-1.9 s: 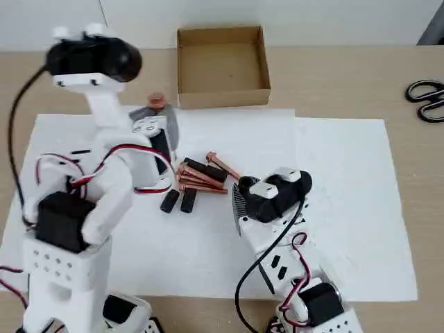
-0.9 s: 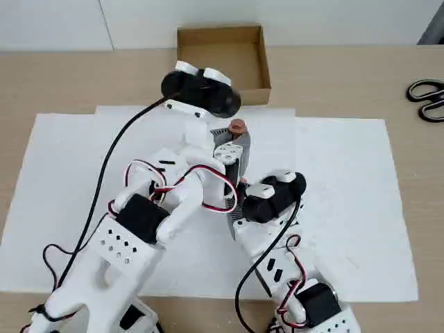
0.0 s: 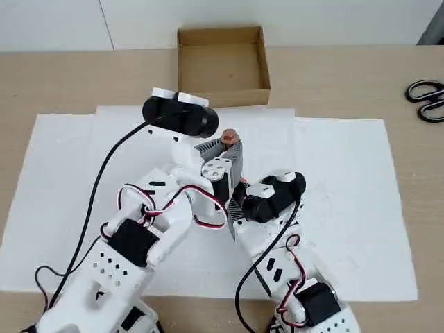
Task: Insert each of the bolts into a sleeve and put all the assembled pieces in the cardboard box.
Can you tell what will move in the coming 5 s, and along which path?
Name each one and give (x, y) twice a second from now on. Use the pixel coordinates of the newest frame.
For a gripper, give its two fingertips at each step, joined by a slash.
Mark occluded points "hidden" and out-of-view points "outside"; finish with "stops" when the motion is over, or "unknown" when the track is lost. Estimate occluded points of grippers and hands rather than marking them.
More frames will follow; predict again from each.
copper bolt: (229, 148) (232, 153) (236, 160) (235, 161) (237, 171) (236, 176) (237, 189) (237, 192) hidden hidden hidden
left gripper: (223, 141)/(237, 142) (226, 146)/(241, 148) (230, 153)/(244, 155) (230, 153)/(244, 156) (230, 163)/(245, 166) (229, 168)/(243, 171) (228, 171)/(253, 180) (203, 158)/(229, 164) (165, 157)/(189, 159) (120, 162)/(137, 160) (93, 166)/(106, 162)
right gripper: (232, 192)/(250, 185) (232, 192)/(250, 185) (232, 192)/(250, 185) (231, 192)/(249, 185) (230, 193)/(248, 186) (230, 193)/(248, 186) (230, 193)/(248, 186) (229, 193)/(248, 186) (243, 154)/(261, 148) (265, 89)/(283, 84) (269, 56)/(285, 53)

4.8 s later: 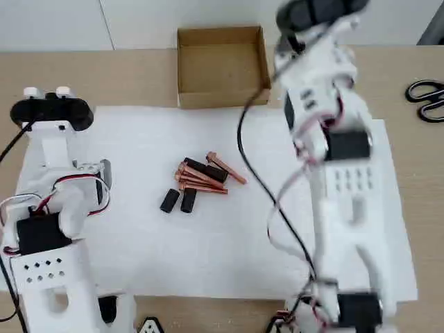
left gripper: (92, 165)/(105, 161) (94, 167)/(106, 164) (95, 169)/(106, 167) (96, 170)/(107, 168) (96, 172)/(107, 170) (99, 179)/(110, 177) (102, 188)/(113, 187) (104, 192)/(115, 191) (105, 196)/(116, 195) stops
right gripper: (279, 50)/(296, 46) (254, 66)/(269, 63) (238, 77)/(252, 74) (237, 73)/(255, 70) (236, 70)/(258, 66) (225, 103)/(247, 98) (207, 153)/(227, 147) (192, 170)/(214, 166) (178, 188)/(201, 184) (173, 198)/(195, 193) (176, 201)/(194, 195)

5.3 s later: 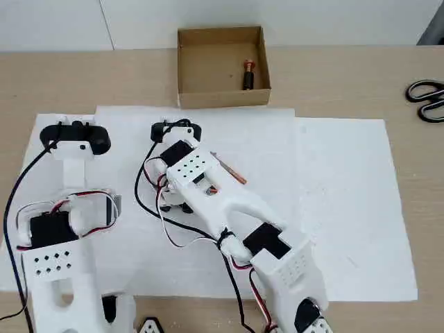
black sleeve: (187, 201) (189, 204) (214, 185) (262, 152) (280, 150) stops
left gripper: (105, 197)/(117, 197) (105, 197)/(117, 197) (106, 195)/(117, 195) (119, 180)/(130, 180) (151, 160)/(166, 161) (183, 156)/(205, 158) (195, 161)/(219, 160) (189, 165)/(213, 160) (184, 169)/(208, 160) stops
right gripper: (178, 201)/(194, 196) (180, 202)/(194, 197) (205, 183)/(220, 178) (253, 149)/(269, 146) (271, 147)/(287, 144) stops

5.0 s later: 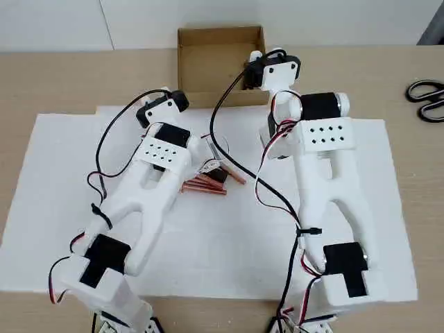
copper bolt: (201, 176) (201, 176) (201, 176) (197, 174) (179, 168) (160, 161) (145, 159) (137, 164) (129, 160) (121, 143) (111, 131)
black sleeve: (282, 148) (282, 148) (283, 148) (288, 147) (288, 147) (288, 147) (288, 147) (288, 147) (284, 145) (273, 140) (277, 141)
left gripper: (185, 169)/(209, 159) (183, 173)/(204, 161) (185, 174)/(201, 163) (186, 173)/(194, 166) (171, 163)/(179, 159) (156, 152)/(165, 153) (143, 148)/(153, 151) (134, 154)/(144, 156) (126, 150)/(136, 152) (117, 132)/(128, 134) (108, 119)/(118, 120)

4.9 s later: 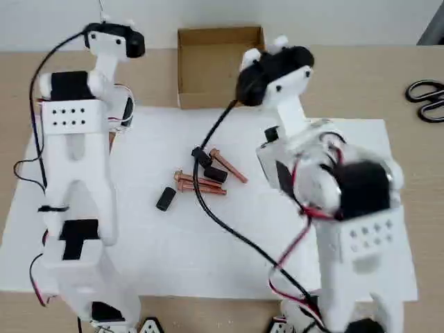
copper bolt: (112, 132) (107, 131) (107, 137) (113, 126) (179, 108) (207, 112) (207, 129) (209, 144) (214, 151) (220, 159) (219, 168)
black sleeve: (273, 137) (287, 153) hidden (269, 169) (254, 173) (242, 179) (233, 185) (225, 190) (223, 192) (222, 193) hidden
left gripper: (109, 120)/(119, 121) (103, 117)/(114, 118) (103, 123)/(116, 124) (107, 112)/(121, 112) (172, 101)/(186, 101) (199, 107)/(214, 107) (199, 124)/(214, 125) (200, 139)/(215, 140) (206, 147)/(221, 148) (212, 155)/(227, 156) (211, 165)/(226, 167)
right gripper: (264, 146)/(283, 139) (273, 160)/(295, 153) (264, 159)/(284, 153) (259, 171)/(279, 164) (244, 176)/(263, 168) (232, 182)/(250, 174) (223, 189)/(241, 180) (216, 195)/(233, 185) (215, 196)/(231, 186) stops

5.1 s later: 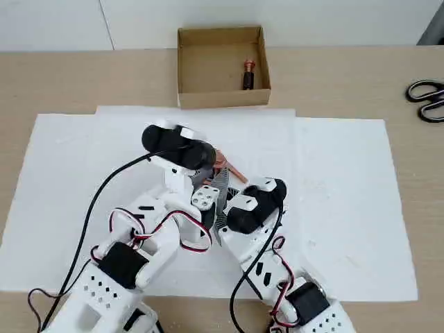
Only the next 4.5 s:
copper bolt: (218, 170) (216, 177) (216, 179) (217, 181) (218, 187) (228, 189) (274, 168) (325, 146) hidden hidden
black sleeve: hidden hidden hidden hidden hidden (229, 192) (274, 173) (324, 151) hidden hidden
left gripper: (211, 167)/(225, 169) (210, 173)/(225, 174) (209, 174)/(224, 176) (209, 176)/(224, 179) (209, 180)/(228, 185) (171, 170)/(200, 175) (96, 167)/(120, 166) (68, 193)/(79, 188) (74, 199)/(86, 196) (80, 205)/(92, 203)
right gripper: (212, 198)/(229, 189) (212, 198)/(229, 189) (212, 198)/(229, 189) (212, 198)/(229, 189) (213, 199)/(229, 189) (220, 195)/(238, 186) (264, 172)/(284, 166) (301, 131)/(322, 129) (269, 96)/(287, 93) (237, 61)/(253, 57)

